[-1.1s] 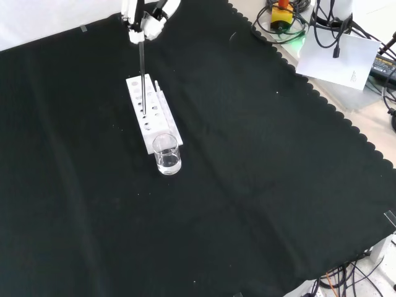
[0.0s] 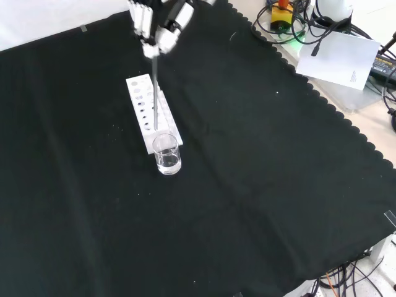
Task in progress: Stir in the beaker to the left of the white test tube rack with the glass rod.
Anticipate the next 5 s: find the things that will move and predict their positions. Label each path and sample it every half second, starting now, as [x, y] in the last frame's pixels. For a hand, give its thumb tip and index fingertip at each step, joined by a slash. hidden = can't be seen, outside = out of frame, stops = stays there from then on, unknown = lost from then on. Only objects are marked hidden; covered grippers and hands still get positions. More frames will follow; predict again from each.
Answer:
glass stirring rod: [155, 85] [165, 102] [154, 104] [156, 111] [160, 122] [160, 133] [154, 131] [158, 129] [163, 129] [153, 126] [163, 126]
five-fingered robot hand: [161, 46]/[152, 51] [171, 64]/[161, 71] [158, 68]/[149, 74] [161, 77]/[151, 83] [163, 92]/[154, 98] [161, 107]/[153, 114] [154, 104]/[146, 110] [159, 102]/[151, 108] [165, 103]/[156, 109] [153, 98]/[145, 105] [166, 97]/[157, 103]

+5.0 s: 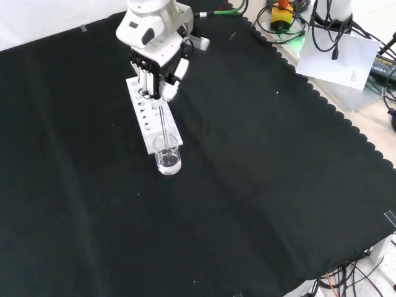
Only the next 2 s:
five-fingered robot hand: [166, 97]/[157, 103] [162, 104]/[153, 110] [160, 99]/[151, 105] [167, 97]/[158, 103] [161, 98]/[152, 105]

